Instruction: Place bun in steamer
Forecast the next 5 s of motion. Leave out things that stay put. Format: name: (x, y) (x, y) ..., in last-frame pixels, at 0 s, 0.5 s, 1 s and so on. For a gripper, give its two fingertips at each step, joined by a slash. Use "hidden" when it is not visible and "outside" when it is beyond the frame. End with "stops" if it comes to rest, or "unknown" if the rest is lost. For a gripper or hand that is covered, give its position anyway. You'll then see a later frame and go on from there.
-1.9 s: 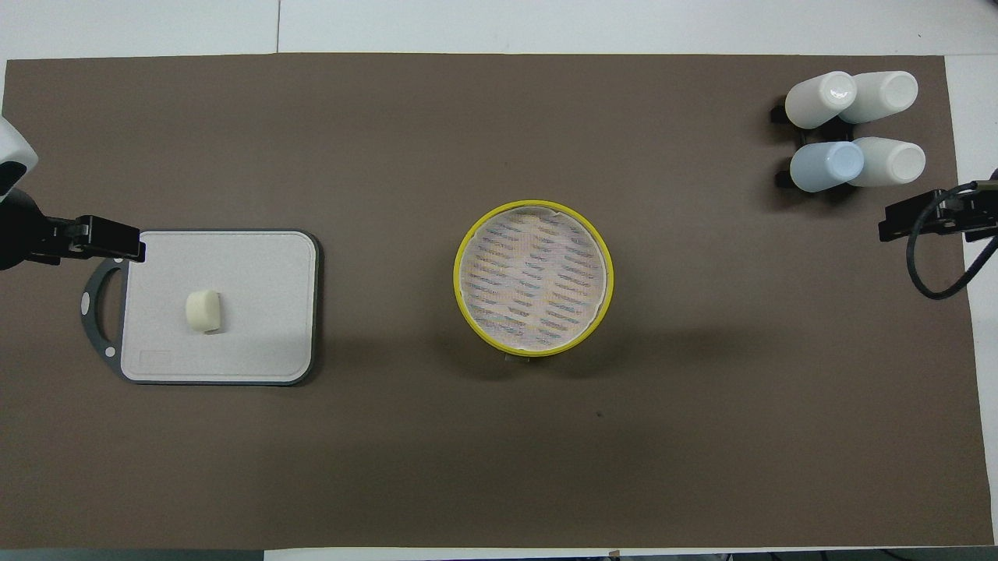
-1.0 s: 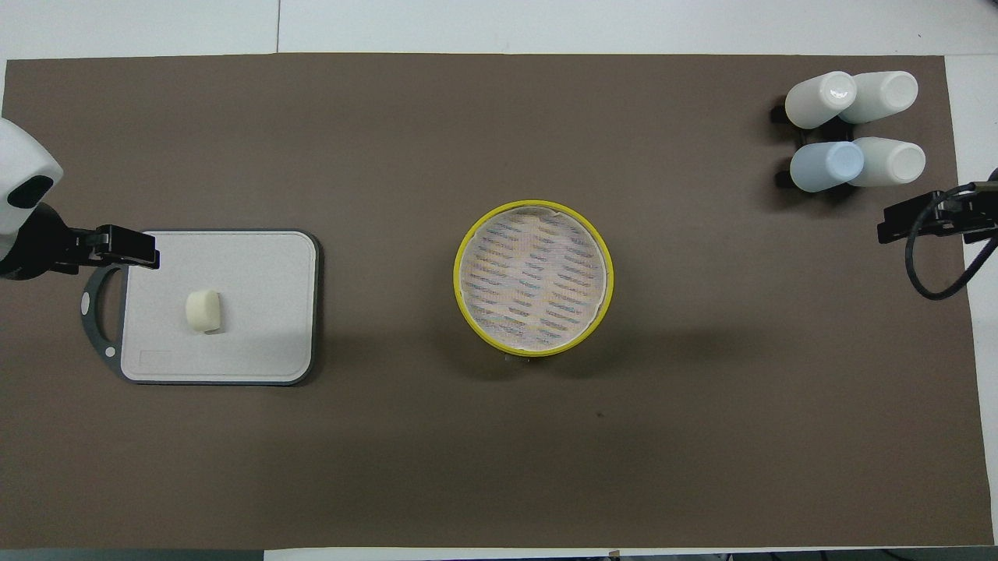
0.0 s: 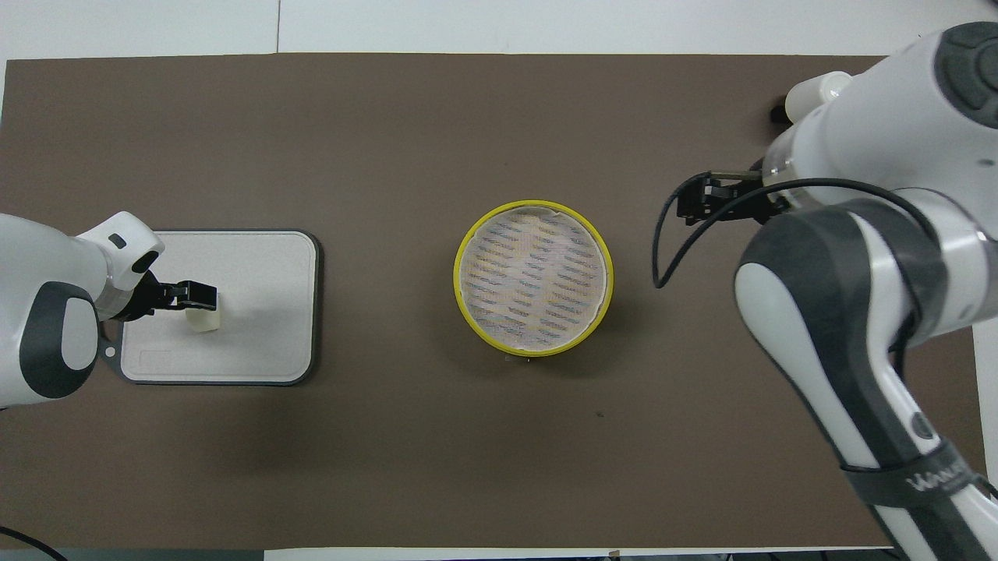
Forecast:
small white bun: (203, 310) (203, 310) (203, 310) (194, 306) (201, 292) (209, 285) (217, 280) (262, 271) (386, 267) (455, 265) hidden
yellow-rimmed steamer lid: (533, 277) (533, 277) (533, 277) (533, 277) (533, 277) (535, 277) (555, 271) (648, 228) (777, 186) (845, 162) (840, 162)
robot's left gripper: (210, 304)/(153, 309) (226, 316)/(172, 320) (213, 313)/(194, 315) (197, 306)/(189, 307) (216, 288)/(209, 289) (215, 284)/(208, 285) (222, 276)/(214, 278) (256, 267)/(248, 269) (365, 255)/(355, 260) (520, 275)/(509, 280) (525, 275)/(515, 279)
robot's right gripper: (732, 226)/(662, 218) (586, 257)/(526, 247) (523, 263)/(460, 252) (494, 276)/(433, 268) (490, 274)/(430, 266) (478, 278)/(451, 275) (472, 277)/(465, 276) (558, 215)/(550, 214) (746, 155)/(738, 155) (769, 159)/(761, 159) (767, 162)/(759, 162)

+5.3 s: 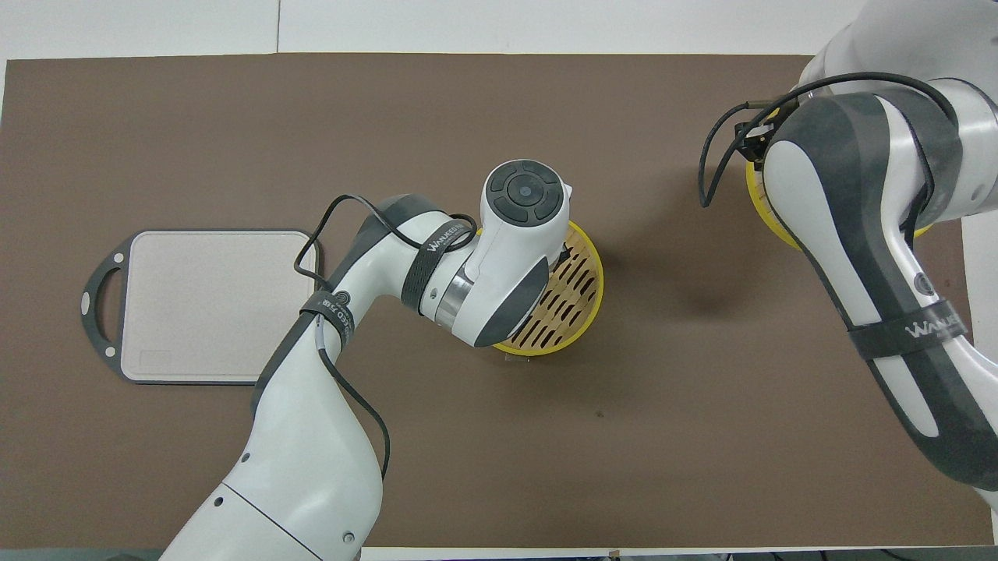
yellow-rimmed steamer lid: (842, 162) (841, 163) (839, 164) (828, 169) (675, 226) (567, 262) (539, 269) (530, 274) (529, 276) (532, 275) (537, 272)
robot's left gripper: (527, 276)/(515, 282) (541, 276)/(515, 287) (543, 264)/(491, 287) (437, 198)/(381, 231) (275, 219)/(207, 241) (189, 255)/(119, 271) (187, 279)/(117, 290) (188, 284)/(116, 290) (187, 283)/(115, 289) (184, 282)/(111, 288) (176, 275)/(102, 281)
robot's right gripper: (767, 163)/(759, 163) (766, 163)/(758, 163) (764, 165)/(756, 165) (731, 161)/(723, 161) (573, 211)/(566, 209) (493, 237)/(486, 235) (466, 257)/(459, 256) (458, 254)/(452, 252) (457, 259)/(451, 258) (462, 254)/(455, 253) (471, 245)/(465, 243)

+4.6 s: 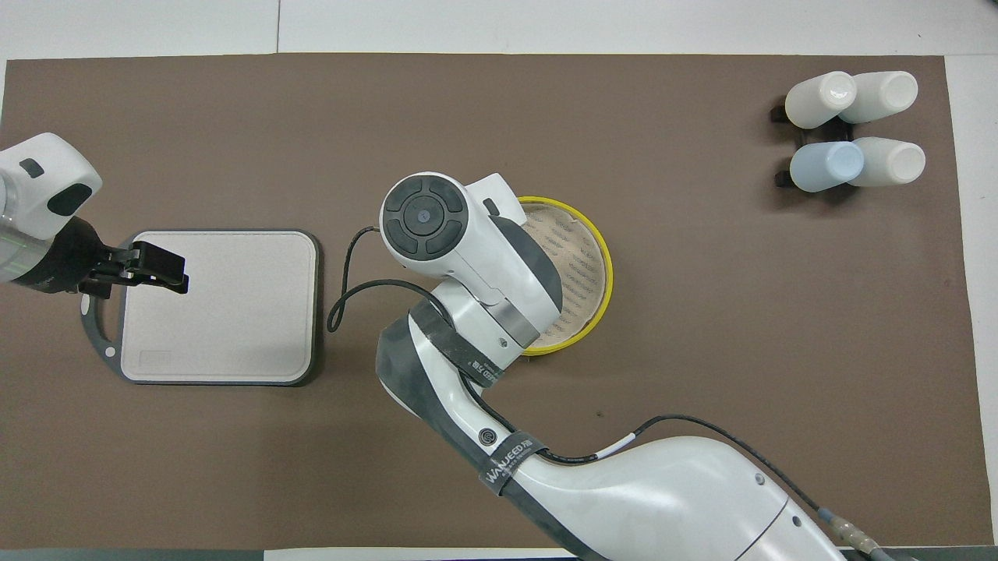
robot's left gripper: (180, 282)/(107, 288) (172, 267)/(97, 274) (157, 251)/(80, 258) (157, 251)/(79, 258) (150, 252)/(72, 259) (148, 248)/(69, 254) (142, 243)/(62, 246) stops
robot's right gripper: (464, 252)/(457, 251) (470, 245)/(464, 244) (469, 251)/(463, 250) (470, 255)/(464, 253) (464, 262)/(457, 261) (463, 260)/(457, 258) (470, 261)/(452, 257) (555, 226)/(491, 214) (786, 173)/(711, 180) (911, 196)/(836, 198) (935, 203)/(860, 202)

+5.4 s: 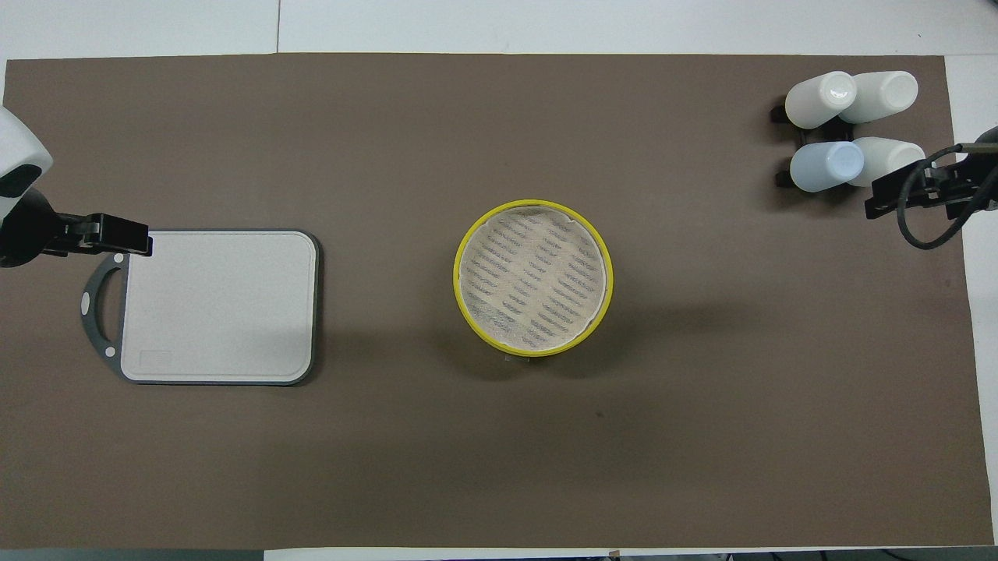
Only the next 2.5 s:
robot's right gripper: (950, 214)/(873, 214) (944, 238)/(867, 238) (946, 243)/(869, 243) (953, 240)/(875, 241) (964, 230)/(884, 232) (970, 228)/(888, 232)

